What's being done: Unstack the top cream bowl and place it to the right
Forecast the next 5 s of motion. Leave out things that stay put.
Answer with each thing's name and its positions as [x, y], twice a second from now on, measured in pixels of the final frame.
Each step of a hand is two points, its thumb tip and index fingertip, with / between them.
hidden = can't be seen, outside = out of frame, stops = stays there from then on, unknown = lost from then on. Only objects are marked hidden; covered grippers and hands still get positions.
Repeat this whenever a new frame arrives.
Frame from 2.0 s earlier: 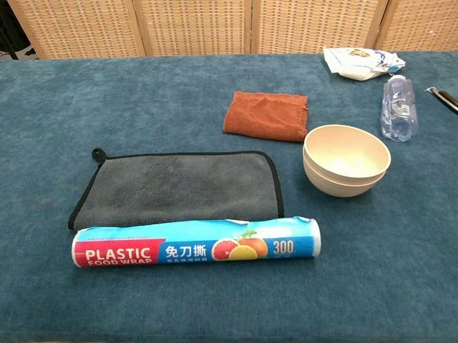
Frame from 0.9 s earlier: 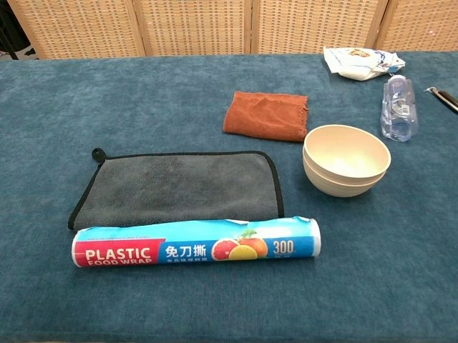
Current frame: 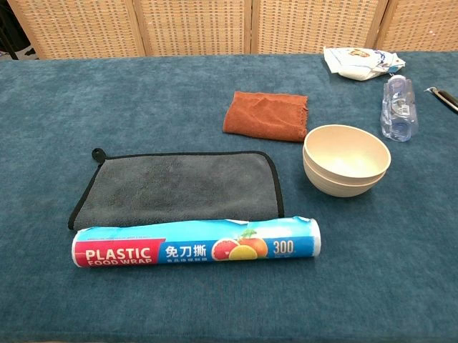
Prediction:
right robot hand: outside outside outside outside outside [457, 195]/[428, 149] [452, 184]/[425, 140] [440, 179]/[413, 132] [416, 198]/[389, 151] [399, 205]/[374, 158] [388, 198]/[365, 155]

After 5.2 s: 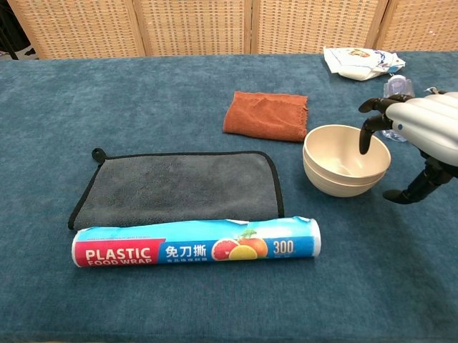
cream bowl: [347, 156] [347, 156] [347, 156] [347, 156] [348, 155] [348, 155] [348, 155] [349, 155] [353, 154] [360, 151] [365, 146]
cream bowl: [345, 164] [345, 164] [345, 164] [345, 164] [346, 163] [346, 163] [346, 163] [347, 163] [351, 162] [357, 159] [360, 156]
right robot hand: [384, 194]/[363, 152] [378, 191]/[361, 151] [371, 187]/[357, 154] [372, 179]/[360, 156] [374, 179]/[362, 156] [376, 178]/[370, 163] [377, 177]/[374, 166] [380, 177]/[379, 167] [385, 176]/[386, 167] [389, 174]/[390, 166] [393, 169]/[394, 161]

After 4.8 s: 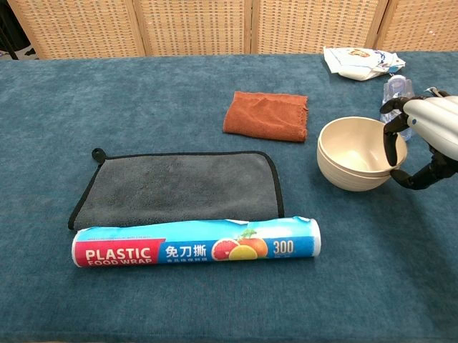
cream bowl: [363, 149] [368, 142] [377, 127] [404, 99] [439, 87] [457, 94] hidden hidden hidden hidden hidden
right robot hand: [392, 172]/[393, 164] [394, 164]/[396, 156] [401, 149]/[404, 139] [424, 124]/[427, 114] outside outside outside outside outside outside outside

